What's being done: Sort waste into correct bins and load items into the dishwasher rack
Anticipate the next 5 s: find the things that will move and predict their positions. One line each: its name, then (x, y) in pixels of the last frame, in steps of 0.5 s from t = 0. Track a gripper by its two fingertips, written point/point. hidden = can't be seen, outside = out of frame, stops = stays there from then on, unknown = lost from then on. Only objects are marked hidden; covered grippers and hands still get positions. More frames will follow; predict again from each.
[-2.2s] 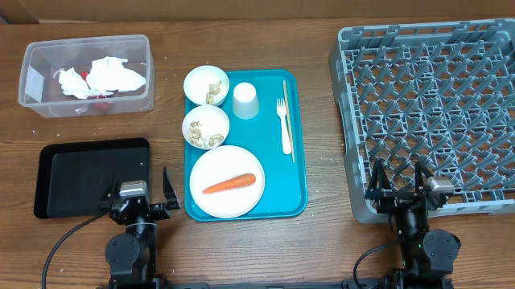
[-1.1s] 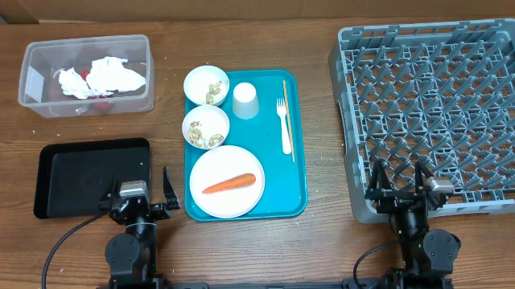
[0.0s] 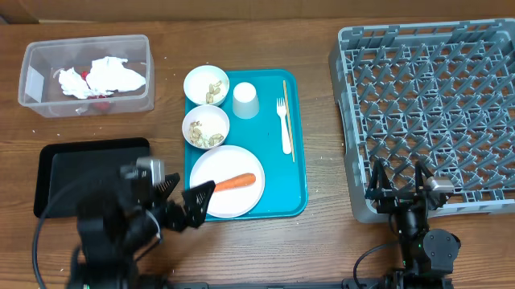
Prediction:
orange carrot: (231, 183) (231, 183) (231, 183) (231, 183) (231, 183) (231, 185) (214, 186) (169, 180) (125, 174) (101, 181) (96, 183)
robot's left gripper: (180, 176)/(212, 183) (209, 175)/(245, 184) (214, 182)/(253, 183) (213, 198)/(230, 160) (233, 209)/(237, 172) (228, 205)/(229, 175) (227, 194)/(228, 186) (225, 184)/(228, 176) (119, 172)/(120, 164) (89, 210)/(92, 173) (101, 155)/(124, 118)

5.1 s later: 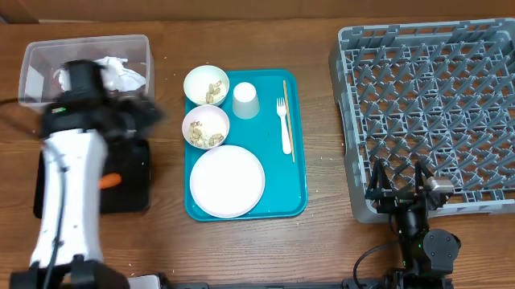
pink bowl: (206, 127) (206, 127) (206, 127) (206, 127) hidden (177, 133) (139, 150) (108, 163) (106, 160) (106, 158) (105, 150)
robot's left gripper: (132, 145)/(161, 115) (205, 127)/(242, 127) (215, 130)/(232, 133) (222, 132)/(231, 134) (226, 132)/(226, 132) (195, 122)/(195, 122) (144, 130)/(144, 129) (113, 148)/(113, 148) (110, 141)/(110, 141) (96, 148)/(96, 148) (92, 144)/(92, 144)

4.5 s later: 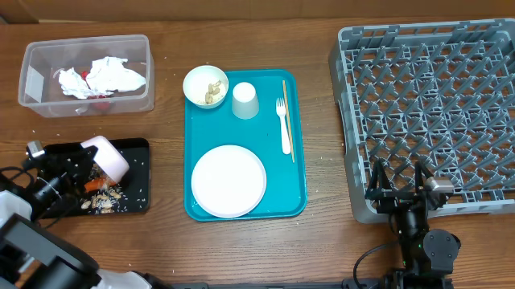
pink bowl: (106, 158) (105, 150) (106, 151) (179, 124) (198, 126) (205, 127) stops
white bowl: (205, 86) (205, 86) (205, 86) (205, 86) (205, 86) (205, 86) (205, 86) (205, 86) hidden hidden (188, 80)
robot's left gripper: (96, 148)/(96, 148) (92, 144)/(92, 144) (93, 144)/(93, 144) (189, 122)/(190, 122) (221, 115)/(223, 115) (211, 110)/(231, 110) (180, 78)/(217, 78) (194, 92)/(226, 102) (202, 91)/(231, 104) (215, 95)/(221, 98) (213, 72)/(213, 72)

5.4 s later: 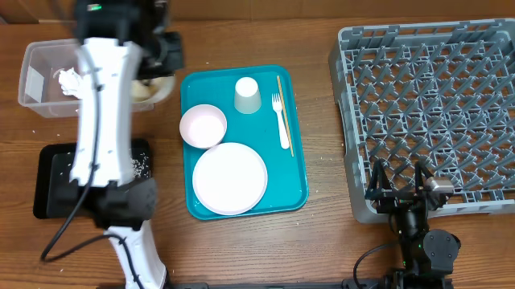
white bowl: (150, 82) (106, 109) (112, 152) (112, 150) (111, 149) (109, 144) (121, 129) (167, 107) (208, 88) (201, 84) (200, 84)
robot's left gripper: (174, 70)/(174, 70) (119, 98)/(119, 98) (113, 135)/(113, 135) (104, 145)/(104, 145) (101, 140)/(101, 140) (94, 136)/(94, 136) (111, 131)/(111, 131) (188, 55)/(189, 55) (208, 71)/(212, 71) (202, 64)/(234, 69) (224, 103)/(261, 113)

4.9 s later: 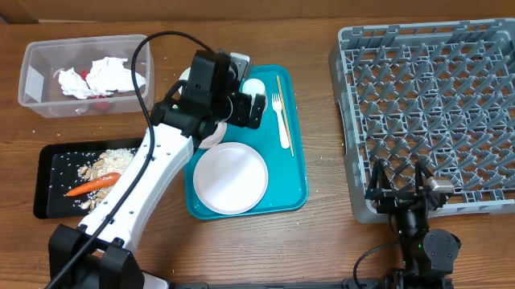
pale pink plate: (230, 178) (230, 178) (230, 178) (230, 178) (230, 178) (230, 178) (230, 178) (230, 178) (238, 173) (313, 124) (429, 47)
robot's left gripper: (225, 93)/(263, 104) (228, 128)/(263, 138) (106, 121)/(149, 99) (107, 131)/(144, 105) stops
robot's right gripper: (377, 161)/(417, 162) (377, 161)/(417, 162) (377, 161)/(417, 162) (361, 173)/(386, 156) (366, 167)/(389, 147) (279, 131)/(313, 118) (252, 169)/(280, 160) (258, 174)/(274, 171) (270, 175)/(272, 175) (308, 129)/(308, 128) (471, 35)/(471, 35)

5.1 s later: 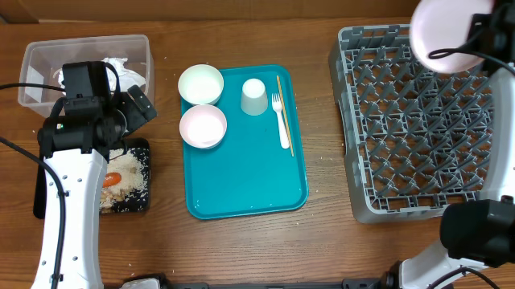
pale pink plate: (452, 31) (462, 36) (465, 50) (464, 59) (457, 61) (449, 63) (450, 67) (454, 72) stops
robot's right gripper: (503, 31)/(504, 31) (506, 36)/(506, 36) (497, 36)/(512, 33) (437, 24)/(477, 17) outside (503, 50)/(503, 50) (483, 21)/(495, 32) (313, 10)/(348, 12) (237, 83)/(272, 77) (240, 98)/(274, 93) (239, 99)/(270, 94)

